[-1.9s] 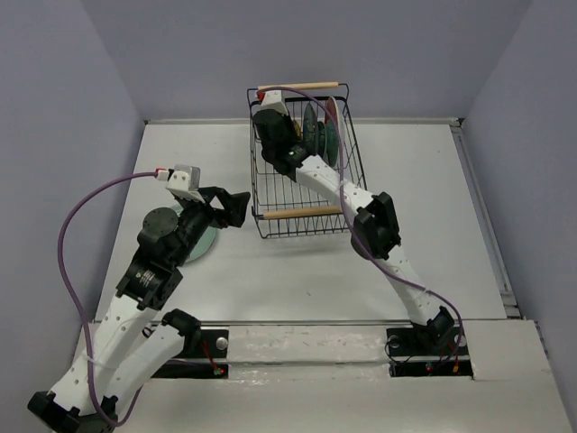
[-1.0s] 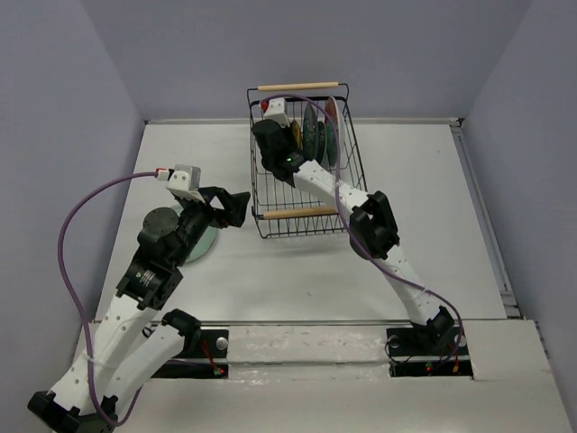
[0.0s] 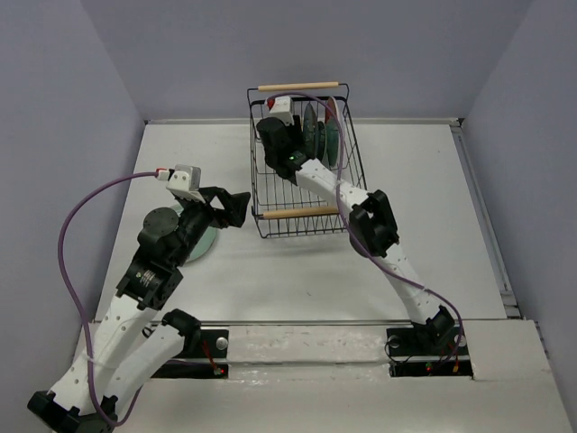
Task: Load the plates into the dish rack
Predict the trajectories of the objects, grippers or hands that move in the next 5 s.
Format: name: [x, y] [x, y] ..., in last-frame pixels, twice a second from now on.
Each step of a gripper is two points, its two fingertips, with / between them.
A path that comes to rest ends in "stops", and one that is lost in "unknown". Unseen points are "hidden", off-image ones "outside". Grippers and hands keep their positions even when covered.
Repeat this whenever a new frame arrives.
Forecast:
robot's left gripper: [218, 187]/[248, 192] [214, 186]/[245, 190] [197, 184]/[229, 186] [157, 182]/[191, 184] [170, 197]/[203, 203] [180, 203]/[212, 211] [177, 203]/[210, 209] [173, 198]/[206, 188] [147, 247]/[167, 222] [165, 265]/[176, 241] [167, 249]/[169, 241]
robot's right gripper: [289, 132]/[302, 131] [275, 124]/[299, 120] [240, 181]/[248, 177] [214, 251]/[222, 249] [210, 263]/[221, 265] [204, 242]/[212, 245] [208, 247]/[216, 249] [217, 258]/[225, 254] [252, 268]/[260, 262] [268, 252]/[276, 246] [270, 248]/[279, 242]

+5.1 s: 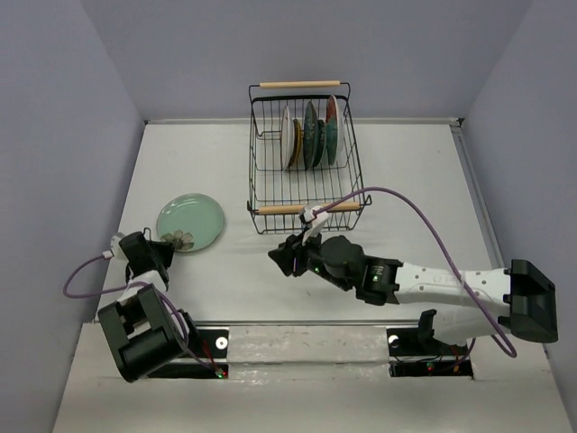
light green flower plate: [190, 223] [187, 216] [181, 163] [243, 150] [258, 155] [307, 138] [314, 135] [315, 141] [319, 145] [303, 147] [297, 149]
white plate: [288, 138] [288, 138] [288, 138] [288, 138] [288, 138] hidden [288, 138] [289, 140] [297, 148] hidden [305, 153]
black wire dish rack: [306, 160] [306, 160] [306, 160] [306, 160] [306, 160] [306, 160] [306, 160] [308, 161] [320, 170] [327, 174] [327, 174]
small yellow plate: [296, 143] [296, 143] [296, 143] hidden [296, 143] hidden hidden hidden hidden hidden [314, 158]
large dark green plate: [310, 135] [310, 135] hidden [310, 135] [310, 135] hidden hidden hidden hidden [327, 149] [327, 149]
small dark green plate: [320, 143] [320, 143] hidden [320, 143] [320, 143] hidden hidden hidden hidden [338, 155] [338, 155]
red and teal plate: [334, 130] [334, 130] [334, 130] hidden [334, 130] [334, 130] [334, 130] [336, 131] [343, 139] hidden [351, 142]
robot's left gripper: [170, 245]/[170, 244] [165, 233]/[165, 233] [156, 184]/[156, 184] [209, 151]/[209, 151] [216, 154]/[226, 150] [227, 172]/[235, 167] [248, 181]/[253, 179] [256, 186]/[256, 185] [270, 198]/[270, 198] [267, 198]/[292, 194] [227, 173]/[259, 175]
robot's right gripper: [269, 251]/[277, 245] [259, 240]/[276, 226] [254, 171]/[272, 155] [250, 151]/[269, 141] [278, 145]/[279, 145] [324, 132]/[326, 132] [330, 130]/[332, 130] [332, 135]/[334, 135] [330, 139]/[333, 139] [320, 133]/[323, 133] [304, 139]/[307, 139]

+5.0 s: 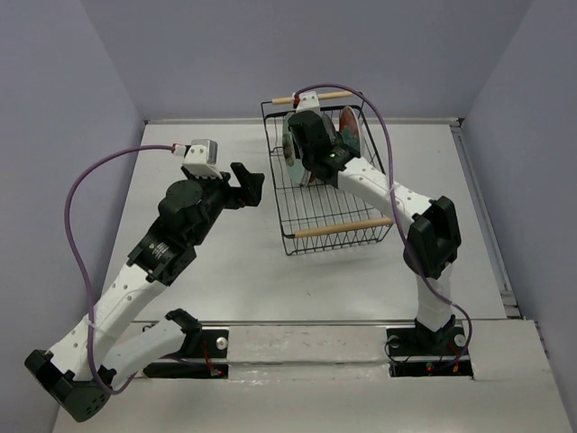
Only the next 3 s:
light green flower plate: [297, 149] [288, 150] [288, 152] stops
robot's left gripper: [229, 173]/[261, 174] [208, 187]/[241, 187] [207, 186]/[241, 187] [207, 186]/[241, 187] [207, 186]/[241, 187] [207, 187]/[240, 187] [199, 183]/[234, 184]
robot's right gripper: [305, 139]/[307, 139] [296, 138]/[299, 137] [295, 141]/[298, 140] [293, 142]/[295, 141] [287, 139]/[298, 137] [278, 121]/[306, 117] [313, 129]/[347, 125]

